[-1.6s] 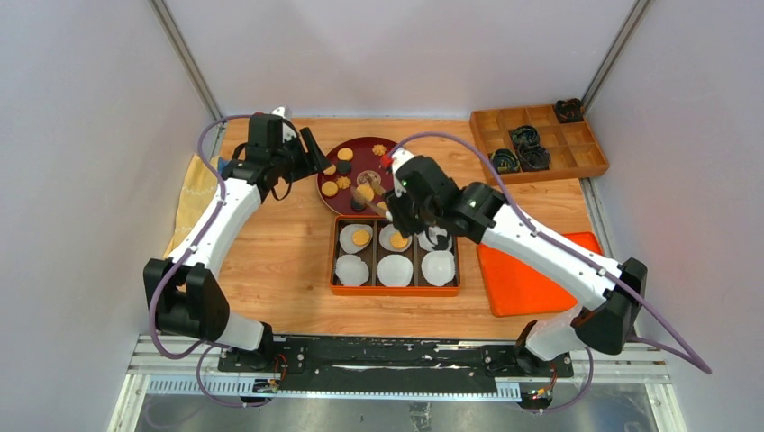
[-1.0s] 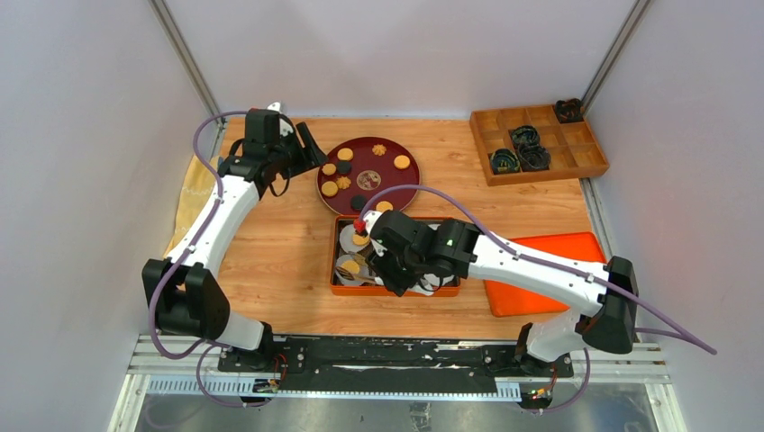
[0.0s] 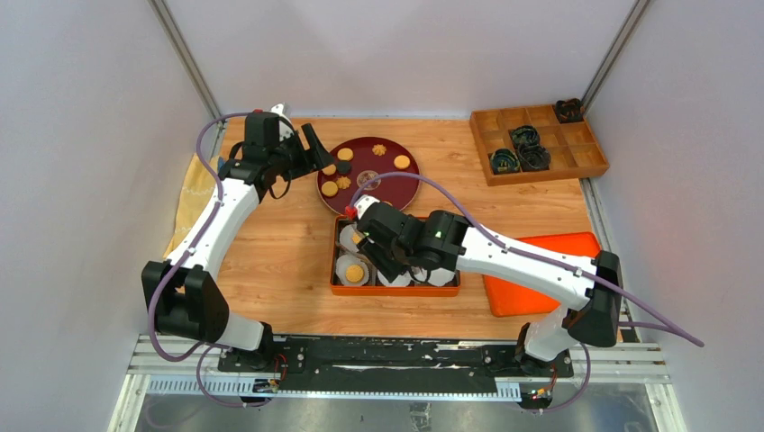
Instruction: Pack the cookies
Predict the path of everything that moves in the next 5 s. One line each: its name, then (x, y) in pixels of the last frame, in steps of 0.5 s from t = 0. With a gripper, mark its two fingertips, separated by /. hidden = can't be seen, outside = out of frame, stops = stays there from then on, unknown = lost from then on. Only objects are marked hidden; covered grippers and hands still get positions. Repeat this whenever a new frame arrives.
round yellow cookie: (401, 161) (401, 161) (401, 161) hidden hidden hidden hidden (402, 159) (396, 151) (390, 145) (385, 143)
metal tongs with white handle: (387, 259) (380, 225) (373, 201) (368, 199) (369, 197) (376, 193) (395, 189) (418, 184) (410, 175) (404, 169) (399, 168)
robot's right gripper: (383, 268)/(395, 255) (379, 219)/(391, 210) (370, 215)/(381, 206) (366, 212)/(377, 204) (366, 208)/(376, 201) (377, 199)/(388, 191) (405, 193)/(417, 188) (419, 194)/(430, 191) (411, 186)/(422, 184) (404, 177)/(416, 175) (395, 174)/(409, 172)

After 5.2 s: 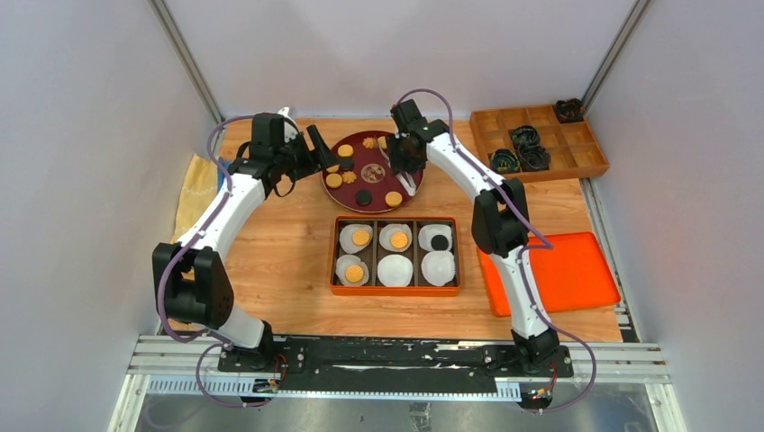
round yellow cookie: (383, 142) (394, 144) (412, 158) (390, 223) (399, 271) stops
metal tongs with white handle: (398, 167) (406, 173) (432, 175) (426, 240) (430, 281) (428, 278) (424, 266) (407, 239) (391, 213) (387, 200) (383, 190)
robot's left gripper: (316, 169)/(338, 160) (318, 170)/(339, 161) (319, 174)/(341, 164) (321, 173)/(342, 164) (323, 172)/(345, 163) (323, 172)/(345, 164) (326, 173)/(348, 165) (327, 173)/(348, 165) (310, 167)/(334, 158) (299, 160)/(325, 151) (300, 162)/(326, 154)
robot's right gripper: (394, 174)/(407, 172) (405, 180)/(417, 178) (426, 178)/(440, 175) (427, 250)/(439, 243) (431, 292)/(443, 284) (428, 287)/(440, 279) (427, 278)/(439, 270) (423, 261)/(435, 253) (389, 221)/(400, 213) (386, 213)/(398, 205) (382, 202)/(394, 195)

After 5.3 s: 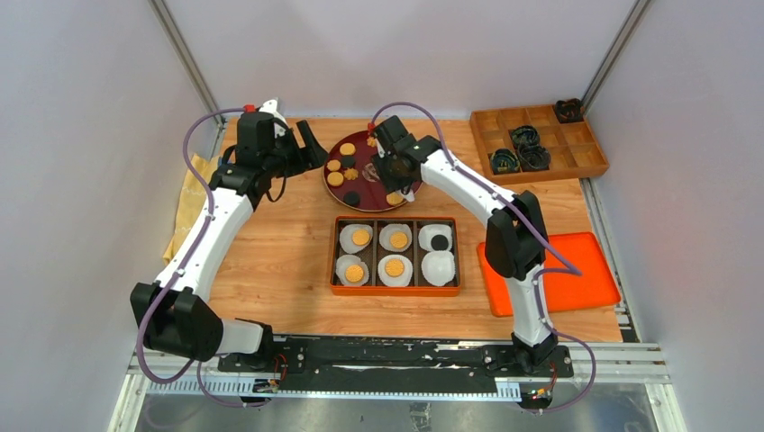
round yellow cookie: (395, 197) (395, 197) (395, 197) (395, 197) (395, 197) (395, 197) (395, 195) (394, 191) (397, 171) stops
metal tongs with white handle: (390, 175) (400, 181) (416, 205) (419, 207) (421, 198) (421, 196) (417, 200) (412, 203) (413, 183) (418, 181) (420, 196)
robot's right gripper: (388, 189)/(400, 183) (398, 192)/(410, 186) (413, 214)/(426, 207) (415, 222)/(428, 215) (417, 209)/(429, 203) (419, 202)/(431, 196) (415, 215)/(427, 209) (412, 217)/(424, 212) (411, 192)/(422, 188) (415, 189)/(427, 185) (420, 209)/(431, 205)

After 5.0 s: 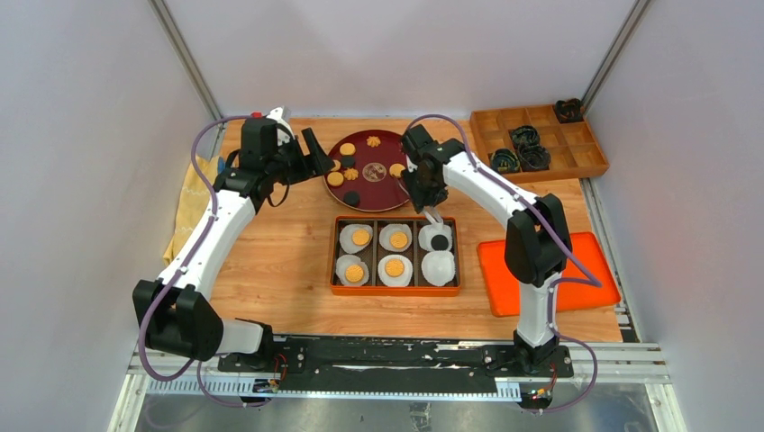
round yellow cookie: (396, 171) (395, 168) (397, 166) (399, 165) (399, 166) (407, 170) (428, 209) (451, 254) (448, 260) (445, 264) (440, 268)
metal tongs with white handle: (420, 197) (416, 195) (414, 191) (412, 186) (413, 185) (427, 182) (446, 222) (464, 271) stops
robot's left gripper: (309, 171)/(333, 163) (307, 172)/(332, 164) (307, 172)/(333, 164) (307, 172)/(332, 164) (307, 172)/(332, 164) (308, 173)/(333, 165) (314, 171)/(338, 163) (323, 173)/(346, 166) (324, 174)/(347, 166) stops
robot's right gripper: (419, 210)/(430, 206) (416, 207)/(427, 203) (414, 201)/(429, 197) (412, 195)/(426, 191) (409, 194)/(421, 192) (418, 185)/(431, 183) (458, 237)/(472, 233) (464, 277)/(478, 272) stops

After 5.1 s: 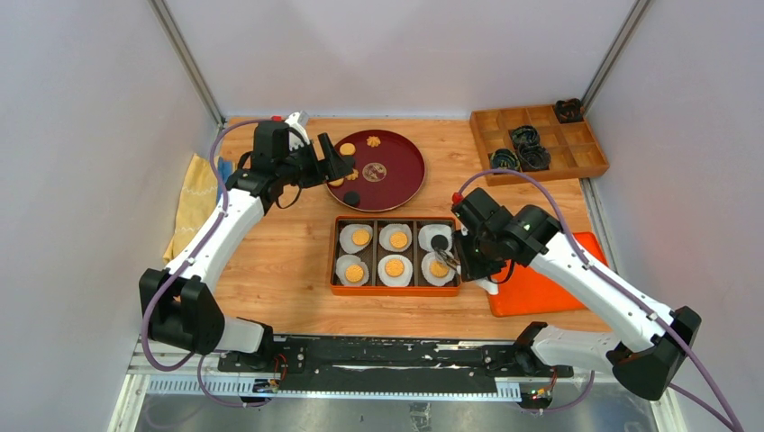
round yellow cookie: (355, 273) (355, 273) (355, 273) (355, 273) (355, 273) (353, 274) (347, 274) (322, 264) (308, 255) (300, 251) (300, 251)
round yellow cookie: (394, 268) (394, 268) (394, 268) (394, 268) (394, 268) (393, 268) (388, 268) (363, 258) (348, 251) (340, 248) (340, 248)
round yellow cookie: (439, 268) (439, 268) (439, 268) (439, 268) (439, 268) (438, 268) (433, 268) (406, 258) (391, 253) (383, 251) (383, 251)
metal tongs with white handle: (466, 270) (469, 226) (457, 181) (452, 159) stops
orange six-compartment box with paper cups: (395, 255) (395, 255) (395, 255) (395, 255) (395, 255) (393, 256) (388, 256) (363, 246) (347, 239) (339, 237) (339, 237)
robot's left gripper: (329, 176)/(352, 169) (330, 175)/(352, 168) (335, 173)/(339, 172) (328, 195)/(328, 195) (304, 232)/(305, 232) (319, 268)/(319, 268) (322, 268)/(323, 268) (294, 245)/(295, 245) (292, 217)/(292, 217) (292, 204)/(293, 203) (323, 200)/(323, 200)
robot's right gripper: (465, 277)/(472, 275) (466, 231)/(472, 230) (452, 175)/(457, 174) (447, 172)/(459, 173) (449, 172)/(470, 173) (464, 240)/(464, 240) (456, 268)/(456, 268) (422, 250)/(422, 250) (414, 243)/(414, 243) (432, 238)/(437, 237) (480, 274)/(488, 273)

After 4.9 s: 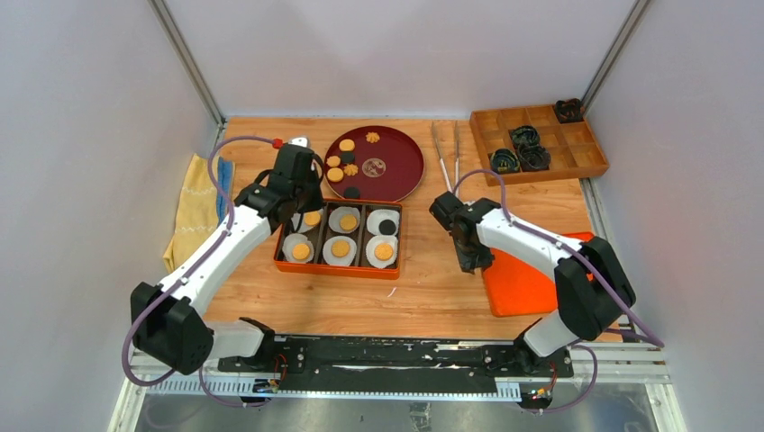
flat orange lid: (548, 274) (552, 274) (527, 256) (468, 198) (443, 155) (442, 137) (450, 119) (457, 107) (442, 106) stops
robot's left gripper: (320, 199)/(320, 199) (324, 199)/(325, 199) (332, 195)/(333, 195) (353, 178)/(353, 178) (369, 165)/(369, 165) (376, 156)/(376, 156) (384, 158)/(381, 157) (394, 150)/(389, 148) (401, 137)/(393, 135) (394, 153)/(387, 151) (426, 169)/(415, 158)
robot's right gripper: (475, 270)/(483, 268) (487, 283)/(489, 283) (475, 254)/(475, 254) (443, 205)/(443, 205) (441, 147)/(441, 147) (455, 129)/(455, 129) (465, 121)/(465, 121) (485, 121)/(485, 121) (464, 135)/(464, 135) (454, 123)/(454, 123) (442, 115)/(442, 115)

